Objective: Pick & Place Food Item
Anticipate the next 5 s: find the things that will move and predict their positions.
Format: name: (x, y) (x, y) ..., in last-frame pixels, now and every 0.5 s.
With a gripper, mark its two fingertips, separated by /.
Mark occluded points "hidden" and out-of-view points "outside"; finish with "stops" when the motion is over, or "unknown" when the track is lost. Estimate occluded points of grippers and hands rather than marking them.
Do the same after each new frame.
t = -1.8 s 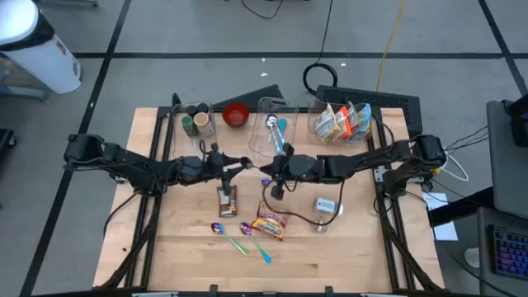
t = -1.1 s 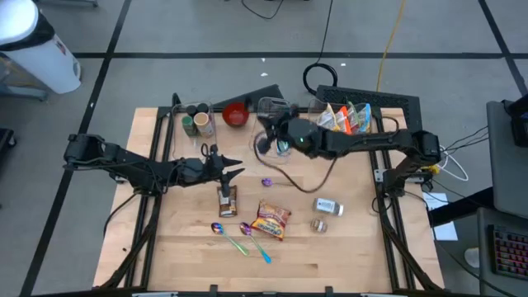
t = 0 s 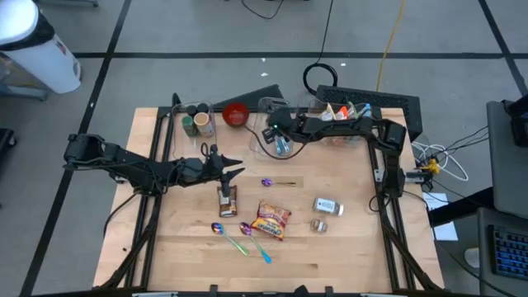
robot's left gripper: (242, 162)/(245, 169) (242, 162)/(245, 169) (242, 162)/(245, 169) (242, 162)/(245, 169) (242, 163)/(244, 169) (241, 156)/(244, 162) (246, 150)/(248, 156) (249, 164)/(250, 171) (244, 186)/(245, 192) (230, 196)/(233, 199) (210, 198)/(215, 200)
robot's right gripper: (277, 123)/(277, 123) (280, 127)/(280, 127) (280, 127)/(281, 127) (277, 127)/(279, 125) (266, 126)/(268, 123) (268, 149)/(268, 145) (286, 170)/(286, 163) (295, 193)/(294, 185) (287, 197)/(286, 190) (288, 209)/(286, 202) (289, 214)/(287, 207)

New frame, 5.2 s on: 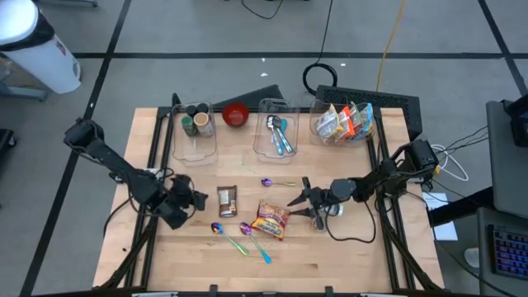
robot's left gripper: (203, 194)/(208, 196) (204, 195)/(208, 195) (204, 191)/(213, 191) (210, 187)/(221, 188) (216, 191)/(226, 191) (219, 194)/(224, 194) (217, 189)/(220, 189) (217, 187)/(220, 187) (219, 187)/(221, 187) (219, 186)/(223, 187) (220, 187)/(227, 188)

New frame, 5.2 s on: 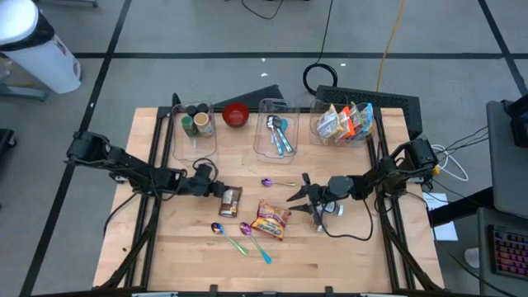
brown snack packet: (230, 201) (233, 202) (235, 204) (238, 205) (237, 192) (236, 178) (240, 175) (246, 177) (249, 178) (252, 181) (254, 185)
robot's left gripper: (222, 188)/(228, 189) (225, 193)/(230, 194) (228, 194)/(228, 194) (238, 191)/(239, 192) (237, 175)/(237, 175) (230, 165)/(230, 165) (237, 169)/(237, 169) (247, 170)/(247, 170) (252, 170)/(252, 170) (253, 173)/(254, 176) (255, 154)/(256, 167)
robot's right gripper: (288, 209)/(286, 202) (288, 209)/(286, 202) (288, 209)/(286, 202) (288, 209)/(286, 202) (288, 209)/(286, 202) (279, 206)/(278, 199) (261, 185)/(260, 171) (261, 181)/(260, 168) (261, 178)/(260, 173) (261, 177)/(261, 177) (262, 182)/(262, 182)

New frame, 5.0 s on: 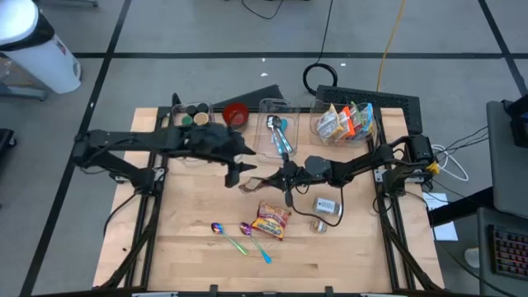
brown snack packet: (254, 185) (254, 185) (254, 185) (250, 180) (235, 167) (211, 154) (189, 139) (183, 135) (180, 130) (183, 125) (183, 124)
robot's left gripper: (255, 154)/(256, 167) (265, 173)/(266, 185) (259, 176)/(260, 184) (258, 179)/(258, 180) (238, 161)/(238, 161) (212, 156)/(212, 157) (189, 137)/(189, 137) (167, 123)/(167, 123) (168, 116)/(168, 116) (175, 110)/(175, 110) (183, 118)/(183, 118)

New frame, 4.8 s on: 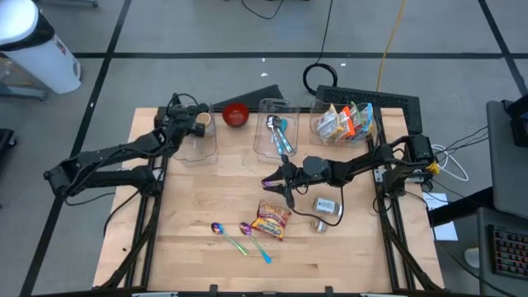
small purple and gold spoon: (277, 183) (277, 183) (277, 183) (277, 183) (277, 183) (277, 183) (277, 183) (277, 183) (277, 183) (278, 181) (282, 169)
robot's left gripper: (186, 115)/(186, 115) (182, 117)/(182, 117) (180, 118)/(181, 118) (178, 118)/(184, 118) (183, 109)/(191, 110) (212, 122)/(215, 128) (225, 148)/(224, 156) (237, 163)/(235, 172) (245, 173)/(242, 182) (246, 182)/(243, 191) (245, 191)/(242, 200)
robot's right gripper: (263, 188)/(263, 181) (263, 185)/(263, 178) (263, 185)/(263, 179) (263, 185)/(263, 179) (263, 185)/(263, 177) (264, 180)/(264, 173) (263, 173)/(263, 166) (267, 188)/(267, 181) (273, 188)/(273, 182) (277, 185)/(277, 181) (275, 186)/(275, 186)

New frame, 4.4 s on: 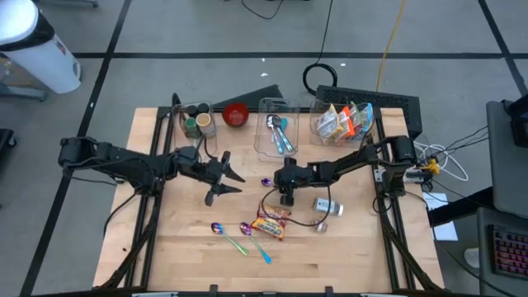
small purple and gold spoon: (277, 183) (281, 171) (285, 159) (288, 143) (281, 114) (265, 110) (267, 111) (269, 109) (270, 115) (274, 126) (276, 130)
robot's left gripper: (245, 182)/(242, 191) (245, 190)/(242, 199) (244, 192)/(242, 201) (245, 189)/(243, 198) (245, 169)/(245, 179) (245, 160)/(246, 169) (246, 168)/(246, 177) (246, 165)/(246, 175) (244, 151)/(245, 161) (243, 143)/(244, 153) (243, 144)/(244, 153)
robot's right gripper: (276, 185)/(276, 180) (274, 186)/(274, 186) (279, 172)/(279, 172) (283, 142)/(283, 142) (280, 110)/(280, 110) (261, 104)/(261, 104) (265, 111)/(265, 111) (267, 105)/(267, 105) (271, 113)/(271, 113) (274, 126)/(274, 126) (276, 129)/(276, 129)

